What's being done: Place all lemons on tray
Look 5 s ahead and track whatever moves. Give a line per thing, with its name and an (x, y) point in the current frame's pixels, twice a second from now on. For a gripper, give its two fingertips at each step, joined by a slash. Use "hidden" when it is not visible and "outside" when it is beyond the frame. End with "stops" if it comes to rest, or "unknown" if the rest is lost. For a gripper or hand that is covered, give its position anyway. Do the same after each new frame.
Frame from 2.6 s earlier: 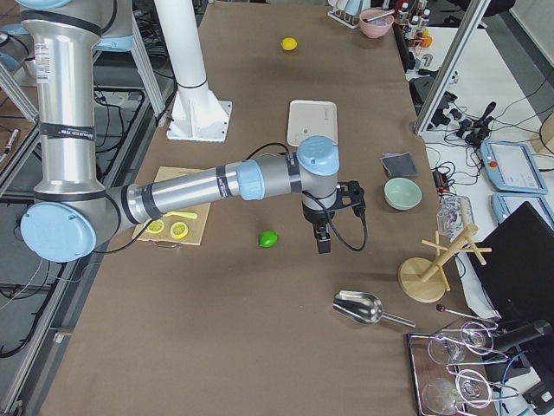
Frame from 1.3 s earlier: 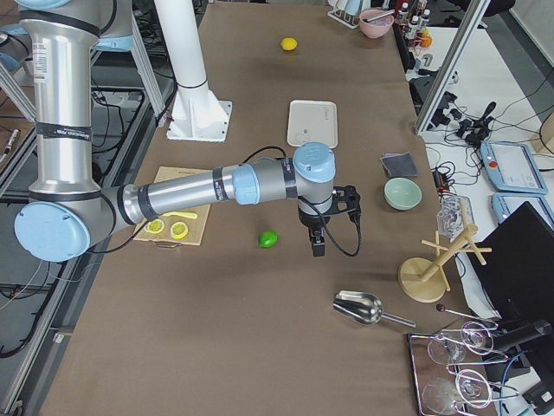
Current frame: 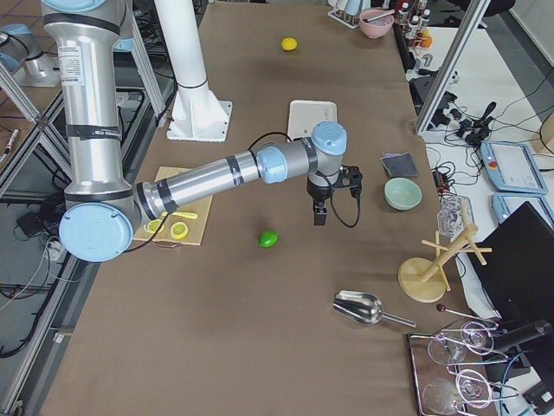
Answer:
yellow lemon: (289, 44) (289, 44) (289, 44) (289, 44) (289, 44) (289, 44) (289, 45) (289, 45) (301, 62) (311, 79) (315, 97)
robot's left gripper: outside (320, 9)/(321, 15) (303, 20)/(305, 25) (294, 29)/(296, 34) (287, 33)/(288, 39) (286, 36)/(287, 42) (286, 41)/(288, 48) (287, 45)/(288, 50) (299, 55)/(302, 59) (306, 82)/(311, 87) (311, 95)/(318, 101)
robot's right gripper: (315, 199)/(317, 224) (313, 187)/(314, 210) (309, 179)/(309, 200) stops

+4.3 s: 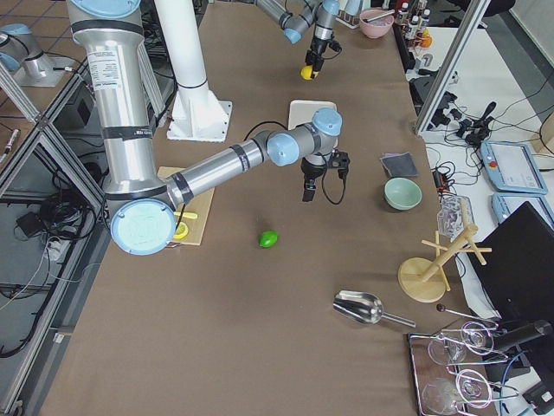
yellow lemon: (309, 73) (314, 90) (318, 106) stops
green lemon: (268, 238) (268, 238) (268, 238) (268, 238) (268, 238) (268, 238) (268, 239) (268, 239) (268, 239) (281, 208) (297, 173)
robot's left gripper: (304, 72)/(309, 76) (310, 93)/(316, 99) (313, 93)/(323, 100) (331, 69)/(340, 75) (336, 49)/(339, 57) (334, 47)/(335, 55) stops
robot's right gripper: (306, 179)/(305, 200) (306, 179)/(305, 200) (306, 179)/(305, 200) (302, 185)/(302, 206) (285, 206)/(290, 227) (267, 217)/(274, 238) (260, 216)/(271, 235) (264, 223)/(277, 241) (262, 231)/(273, 247) (268, 223)/(275, 233) (288, 174)/(293, 183)

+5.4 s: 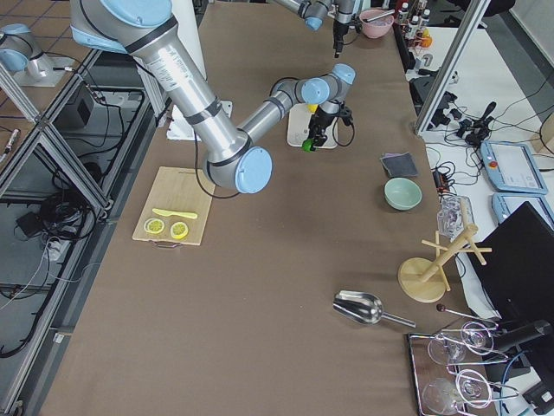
green lemon: (309, 145) (319, 131) (317, 129) stops
robot's left gripper: (332, 49)/(334, 57) (333, 49)/(334, 57) (333, 49)/(334, 57) (334, 48)/(335, 57) (339, 32)/(339, 40) (339, 6)/(338, 13) outside/(330, 6) stops
robot's right gripper: (307, 143)/(310, 151) (322, 128)/(321, 136) (316, 120)/(314, 129) (327, 119)/(325, 133) (337, 162)/(338, 182) (327, 220)/(331, 245) (317, 235)/(319, 263) stops

